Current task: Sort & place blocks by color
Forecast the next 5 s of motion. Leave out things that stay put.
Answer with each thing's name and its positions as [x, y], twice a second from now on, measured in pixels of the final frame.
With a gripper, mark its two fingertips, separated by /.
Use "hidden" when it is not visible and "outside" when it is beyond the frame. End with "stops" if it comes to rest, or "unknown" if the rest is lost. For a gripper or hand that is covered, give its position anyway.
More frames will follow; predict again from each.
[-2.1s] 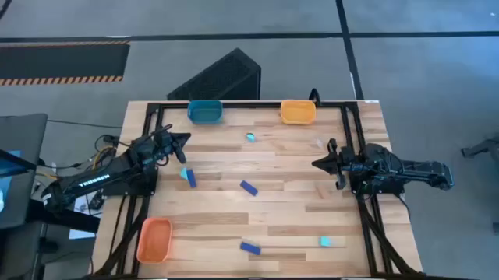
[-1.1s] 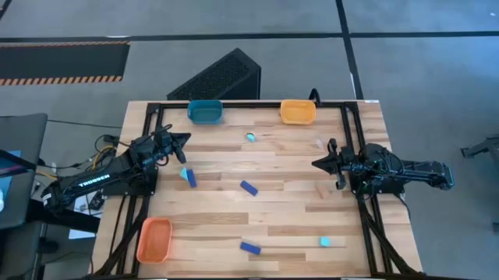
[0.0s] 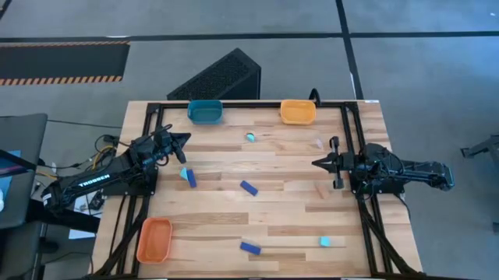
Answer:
robot's left gripper: [191, 135]/[191, 135] [178, 120]/[178, 120] [179, 121]/[179, 121] [179, 123]/[179, 123] [167, 123]/[171, 122] [185, 119]/[188, 120] [199, 97]/[205, 102] [203, 102]/[208, 108] [206, 111]/[212, 116] stops
robot's right gripper: [312, 164]/[312, 163] [342, 128]/[342, 127] [337, 116]/[337, 116] [324, 127]/[324, 126] [319, 131]/[319, 131] [313, 132]/[314, 132] [309, 122]/[312, 121] [306, 127]/[313, 124] [309, 134]/[318, 129] [312, 146]/[319, 139] [312, 147]/[316, 143]

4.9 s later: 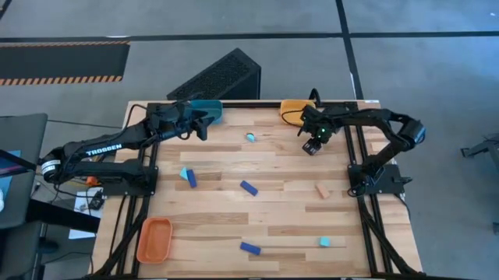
small pale wooden block: hidden hidden hidden [274, 176] [274, 176] [274, 175] [270, 171] [256, 170] [224, 175] hidden hidden
robot's left gripper: [208, 113]/[214, 118] [213, 127]/[218, 132] [222, 133]/[226, 138] [247, 151]/[250, 156] [274, 167]/[278, 173] [279, 167]/[282, 169] [278, 171]/[279, 172] [249, 166]/[252, 168] [189, 210]/[192, 214] [156, 234]/[160, 238] [148, 232]/[156, 239]
robot's right gripper: [312, 147]/[317, 143] [299, 150]/[303, 147] [278, 172]/[283, 168] [273, 174]/[276, 167] [277, 173]/[277, 165] [273, 173]/[274, 165] [271, 171]/[273, 162] [273, 166]/[278, 154] [276, 178]/[282, 169] [275, 181]/[281, 172] [279, 185]/[284, 177]

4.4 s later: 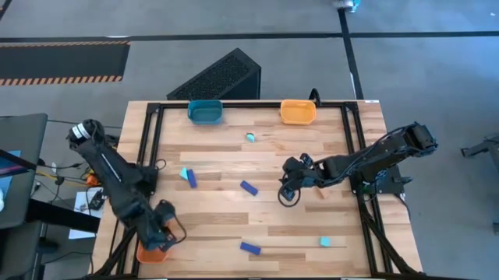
robot's left gripper: [160, 233]/[164, 237] [154, 230]/[161, 236] [147, 228]/[156, 237] [184, 194]/[192, 203] [220, 172]/[226, 182] [231, 161]/[235, 171] [232, 146]/[237, 156] [222, 135]/[227, 146] [208, 125]/[213, 135] [205, 136]/[208, 144] [199, 134]/[202, 143]
robot's right gripper: [278, 180]/[283, 171] [277, 186]/[282, 177] [280, 175]/[286, 166] [305, 142]/[312, 136] [319, 168]/[326, 162] [326, 187]/[334, 182] [330, 196]/[340, 191] [330, 204]/[341, 199] [329, 200]/[339, 194] [326, 196]/[337, 191] [328, 194]/[337, 191]

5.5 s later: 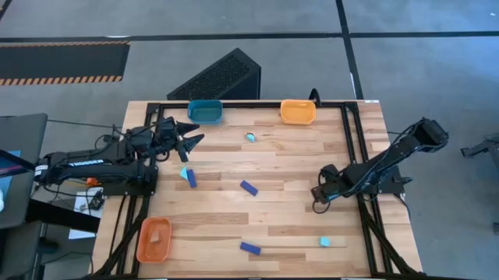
rectangular wooden block: [317, 185] hidden hidden hidden hidden hidden hidden [285, 162] [281, 150] [279, 140] [280, 131]
robot's left gripper: [200, 127]/[204, 135] [200, 122]/[205, 130] [201, 122]/[205, 131] [207, 124]/[210, 134] [206, 123]/[210, 134] [200, 121]/[206, 131] [210, 129]/[214, 137] [215, 124]/[220, 135] [223, 119]/[226, 133] [229, 115]/[232, 131] [246, 120]/[248, 139]
robot's right gripper: [323, 190]/[327, 189] [311, 184]/[312, 184] [306, 176]/[307, 175] [305, 185]/[305, 171] [306, 190]/[306, 179] [297, 180]/[299, 174] [283, 163]/[286, 158] [275, 156]/[278, 152] [273, 145]/[275, 142] [275, 133]/[277, 131] [277, 124]/[277, 122]

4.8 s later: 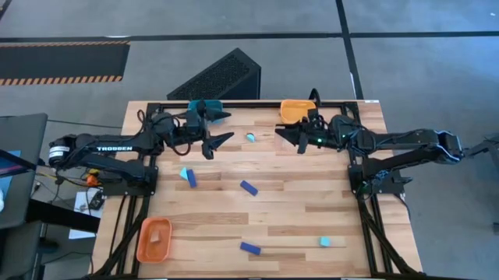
rectangular wooden block: [279, 134] [281, 127] [283, 120] [285, 114] [286, 114] [276, 122] [275, 118] [273, 111] [245, 107] [216, 103] [203, 117]
robot's left gripper: [232, 116]/[235, 133] [261, 119]/[265, 140] [269, 107]/[279, 127] [272, 111]/[278, 127] [271, 112]/[280, 130] [271, 113]/[280, 131] [270, 114]/[276, 126] [269, 109]/[272, 115] [237, 88]/[240, 93] [208, 103]/[211, 107] [196, 132]/[199, 136]
robot's right gripper: [276, 129]/[276, 127] [283, 108]/[283, 106] [283, 107]/[283, 106] [285, 106]/[285, 105] [286, 106]/[286, 106] [275, 116]/[275, 115] [276, 112]/[276, 112] [274, 113]/[275, 112] [288, 98]/[293, 96] [286, 114]/[292, 111] [287, 122]/[292, 119]

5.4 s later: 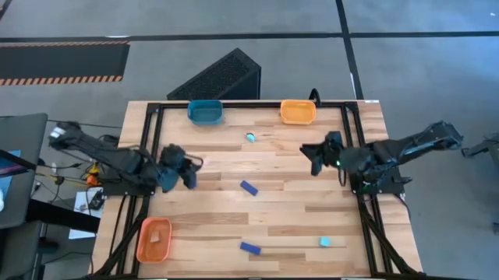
small pale wooden block: [154, 236] [154, 236] [154, 236] [154, 236] [154, 236] [154, 239] [154, 244] [155, 246] [156, 248] hidden hidden
red-orange tray: [154, 240] [154, 240] [154, 240] [154, 240] [154, 240] [154, 243] [154, 249] [155, 252] [156, 255] [157, 246] [157, 234]
robot's left gripper: [197, 164]/[200, 167] [191, 192]/[195, 196] [177, 190]/[181, 194] [166, 185]/[170, 189] [153, 198]/[157, 202] [147, 216]/[150, 220] [145, 218]/[148, 222] [144, 212]/[147, 216] [153, 221]/[156, 225] [150, 254]/[153, 260] [147, 226]/[150, 234]
robot's right gripper: [300, 150]/[303, 147] [300, 178]/[303, 176] [292, 180]/[295, 178] [285, 169]/[288, 167] [286, 169]/[289, 166] [286, 169]/[288, 167] [285, 171]/[288, 168] [284, 169]/[287, 166] [284, 173]/[286, 170] [285, 183]/[287, 180] [290, 187]/[292, 183]

